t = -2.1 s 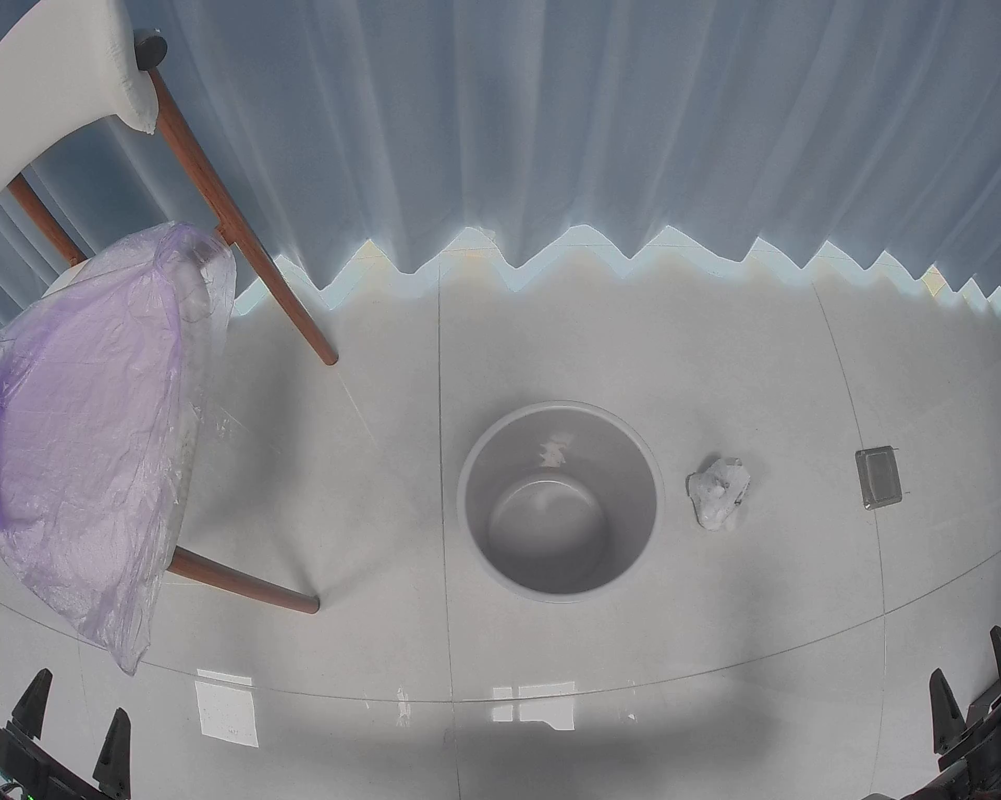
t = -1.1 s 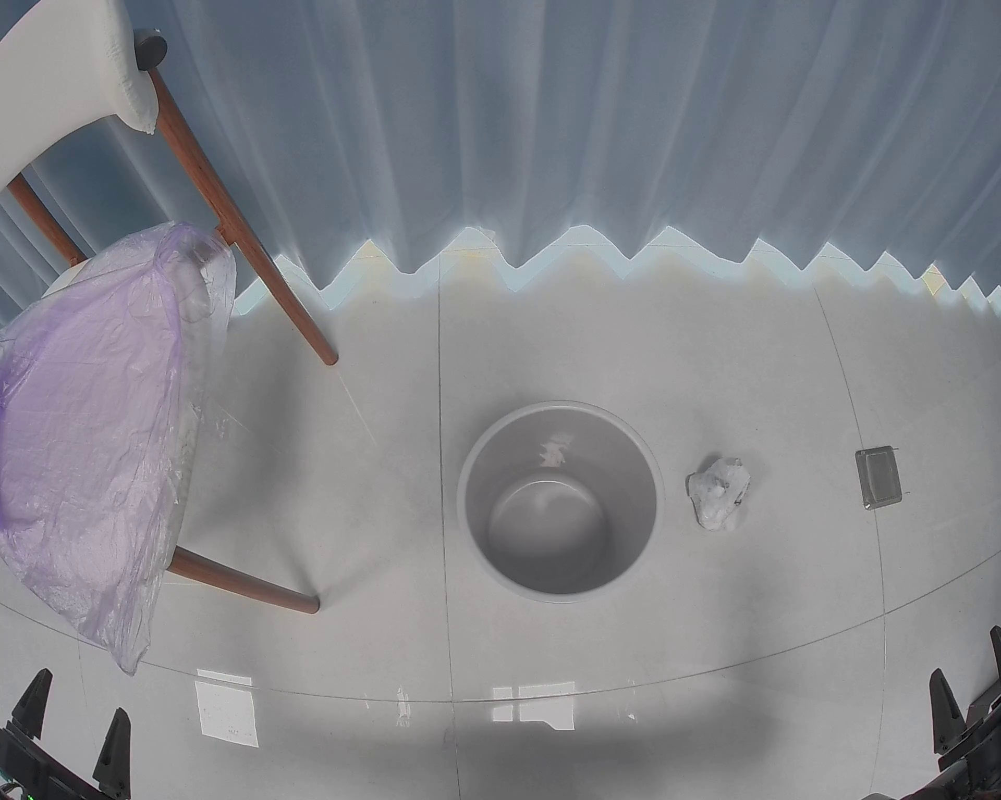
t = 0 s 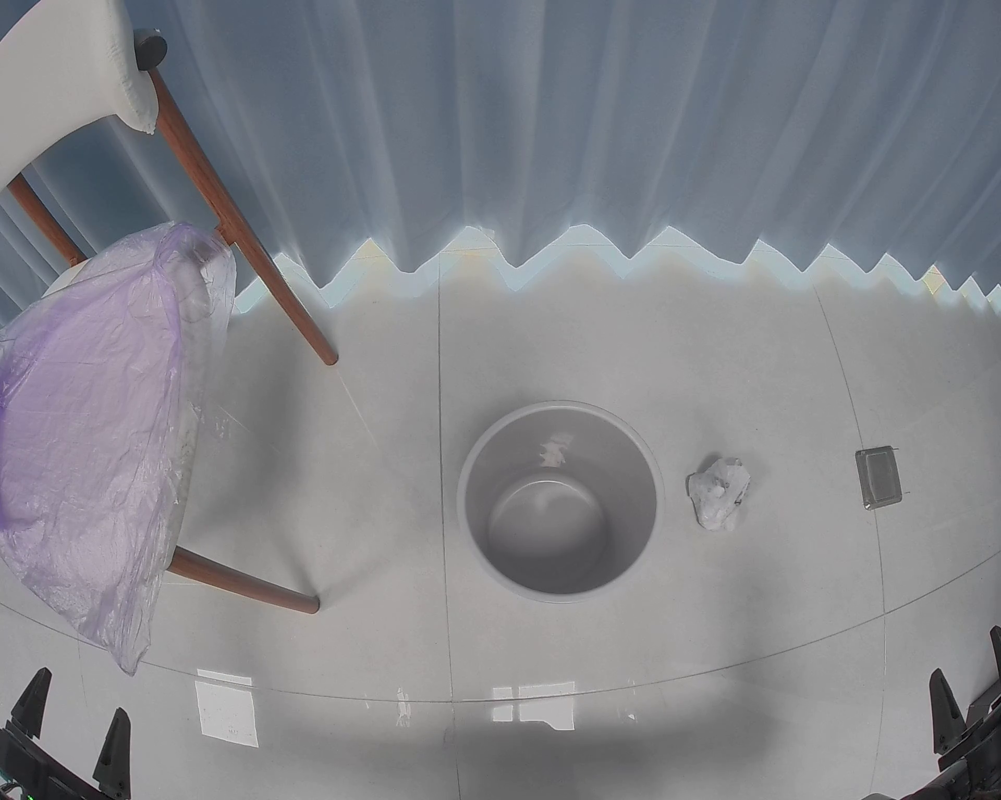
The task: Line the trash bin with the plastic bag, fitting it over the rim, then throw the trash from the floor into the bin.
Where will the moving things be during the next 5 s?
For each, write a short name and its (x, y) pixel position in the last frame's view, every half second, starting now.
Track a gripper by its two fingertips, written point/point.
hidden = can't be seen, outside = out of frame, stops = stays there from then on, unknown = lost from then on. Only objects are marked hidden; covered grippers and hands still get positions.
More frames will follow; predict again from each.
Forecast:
robot's left gripper: (49, 672)/(122, 713) (45, 668)/(118, 710) (7, 634)/(75, 676) outside/(64, 670) outside/(19, 624) outside/(35, 559) (30, 423)/(110, 521) (95, 412)/(175, 509) (122, 387)/(204, 482) (131, 387)/(209, 476) (133, 406)/(208, 491)

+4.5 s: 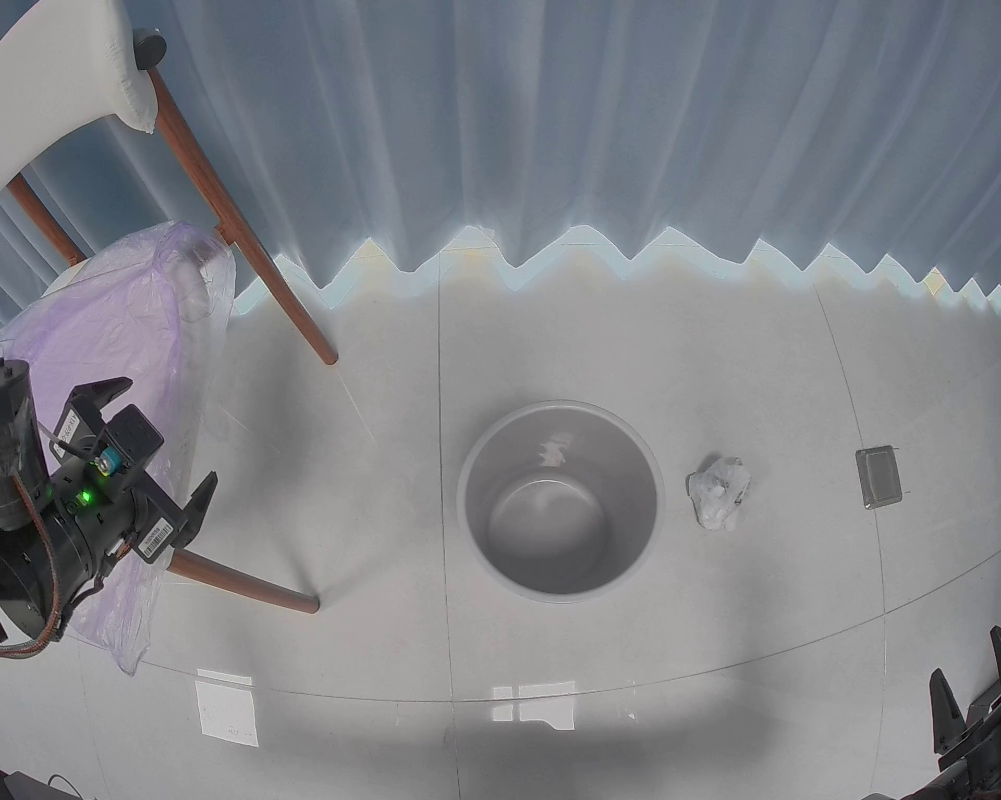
translucent purple plastic bag: (103, 433) (103, 433) (103, 433) (103, 433) (103, 433) (106, 436) (108, 431) (121, 433) (140, 443) (152, 447) (152, 448)
robot's left gripper: (131, 387)/(209, 476) (133, 406)/(208, 491) (145, 396)/(223, 473) (140, 389)/(218, 455) (145, 382)/(221, 446) (175, 412)/(179, 416) (178, 392)/(183, 396) (208, 391)/(213, 394) (219, 430)/(224, 432) (173, 420)/(177, 421) (111, 427)/(115, 428)

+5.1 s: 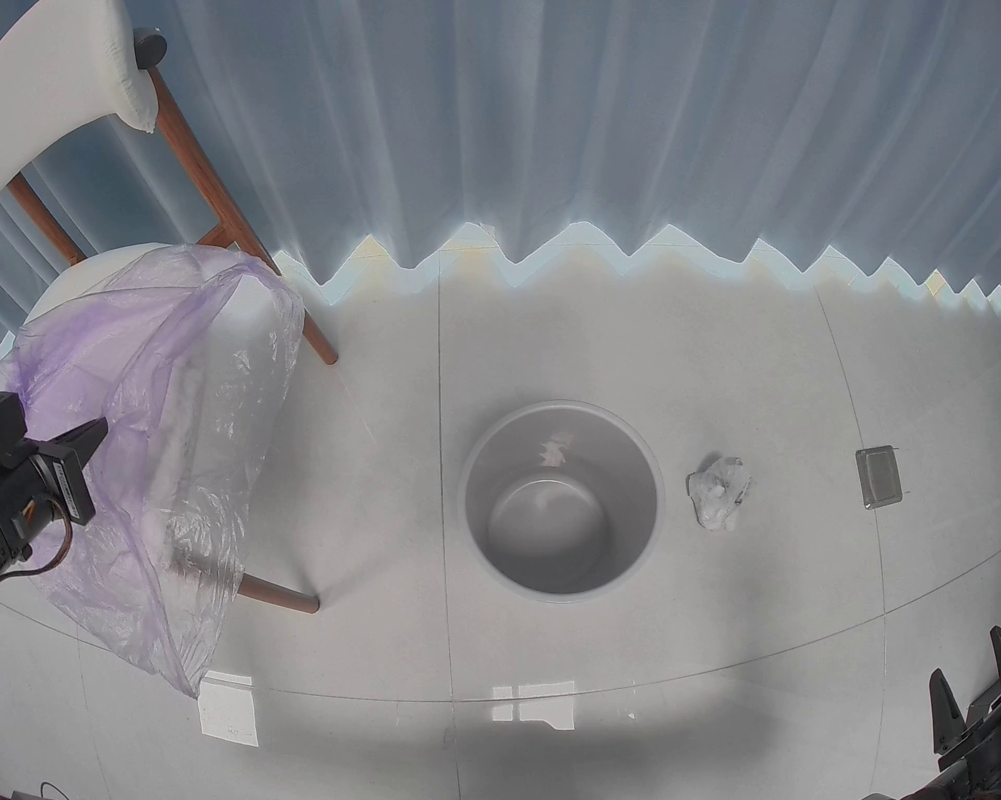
translucent purple plastic bag: (152, 448) (154, 448) (180, 440) (221, 430) (269, 443) (288, 456) (300, 468) (307, 449) (323, 432) (406, 434) (529, 446)
robot's left gripper: (100, 423)/(104, 424) (119, 393)/(122, 393) (157, 312)/(158, 310) (178, 257)/(177, 253) (264, 264)/(262, 261) (363, 250)/(363, 247) (394, 217)/(394, 214) (394, 168)/(394, 163) (403, 163)/(402, 158) (436, 186)/(435, 180) (444, 279)/(444, 277)

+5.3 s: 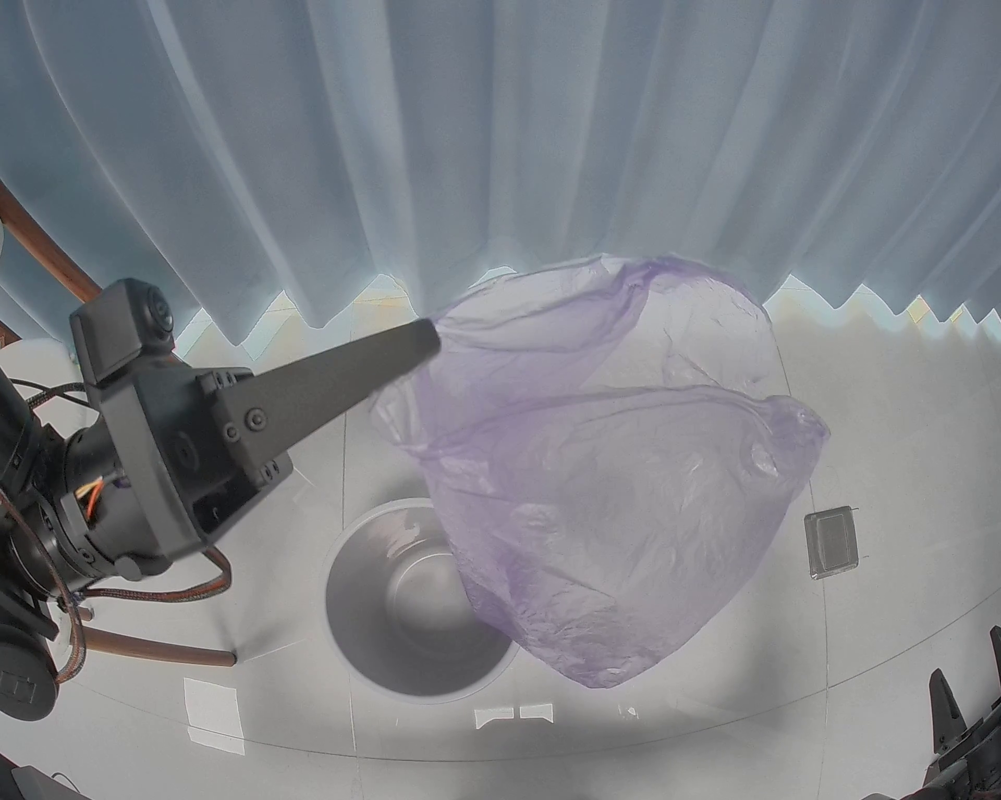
translucent purple plastic bag: (604, 453) (569, 478) (535, 503) (538, 526) (542, 549) (534, 550) (523, 546) (512, 542) (500, 539) stops
robot's left gripper: (423, 334)/(423, 333) (388, 333)/(389, 332) (374, 377)/(375, 378) (381, 451)/(382, 452) (405, 570)/(406, 572) (362, 520)/(363, 521) (339, 495)/(341, 496) (287, 466)/(288, 466) (270, 488)/(272, 488) (277, 499)/(279, 500) (276, 492)/(278, 492)

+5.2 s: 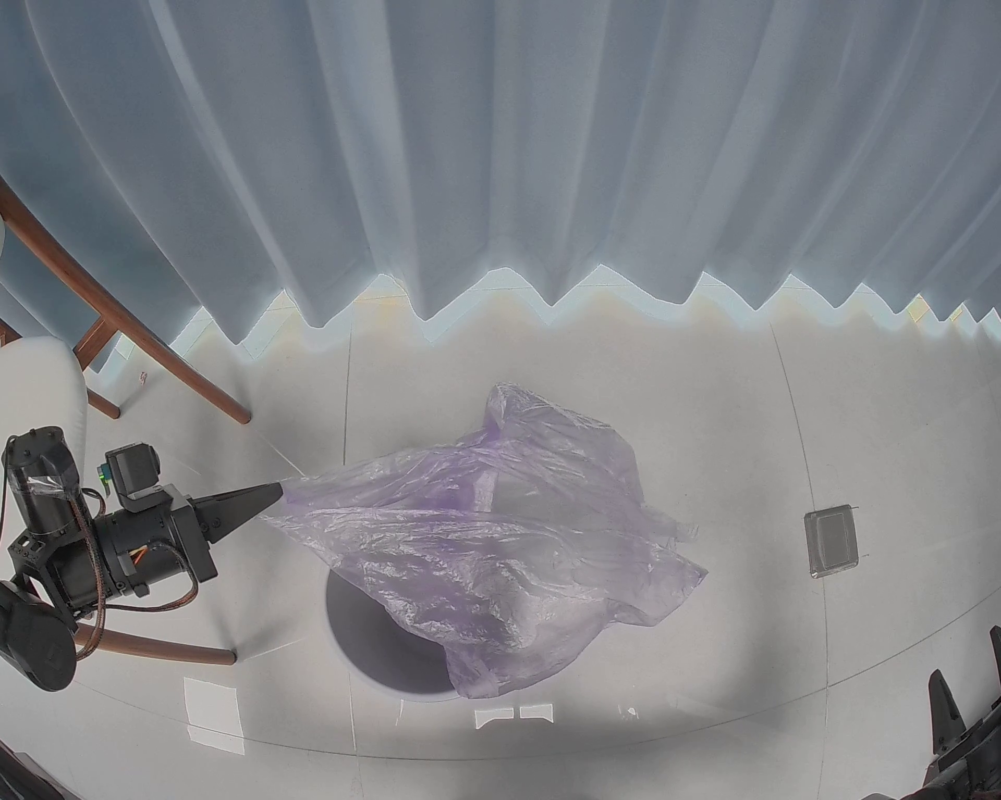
robot's right gripper: (937, 675)/(992, 635) (951, 661)/outside (985, 617)/outside (928, 673)/(924, 630) (925, 658)/(876, 661) (867, 640)/(814, 665) (774, 547)/(755, 600) (665, 522)/(681, 569) (597, 531)/(630, 562) (586, 503)/(589, 505) (566, 471)/(569, 473)

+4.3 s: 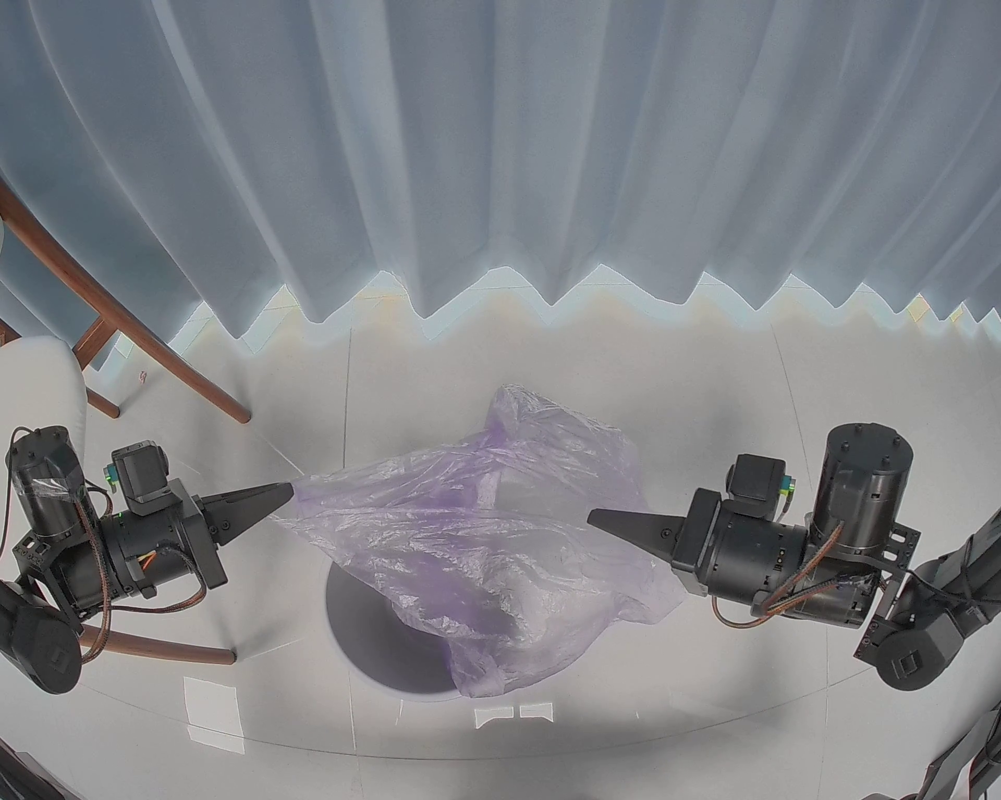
translucent purple plastic bag: (502, 541) (500, 541) (499, 541) (496, 539) (490, 535) (488, 534) (470, 556) (446, 594) (434, 606) (446, 591) (442, 583)
robot's left gripper: (287, 489)/(289, 490) (285, 487)/(287, 488) (280, 487)/(282, 488) (273, 485)/(276, 487) (266, 476)/(268, 477) (265, 474)/(267, 476) (258, 472)/(260, 473) (258, 525)/(260, 527) (251, 527)/(253, 528) (258, 509)/(260, 509) (252, 464)/(254, 465)
robot's right gripper: (596, 523)/(598, 525) (574, 484)/(577, 486) (558, 511)/(561, 512) (630, 503)/(632, 504) (686, 343)/(688, 346) (617, 359)/(619, 362) (516, 458)/(519, 460) (441, 556)/(444, 557) (428, 586)/(431, 587) (481, 489)/(484, 491) (551, 445)/(555, 445)

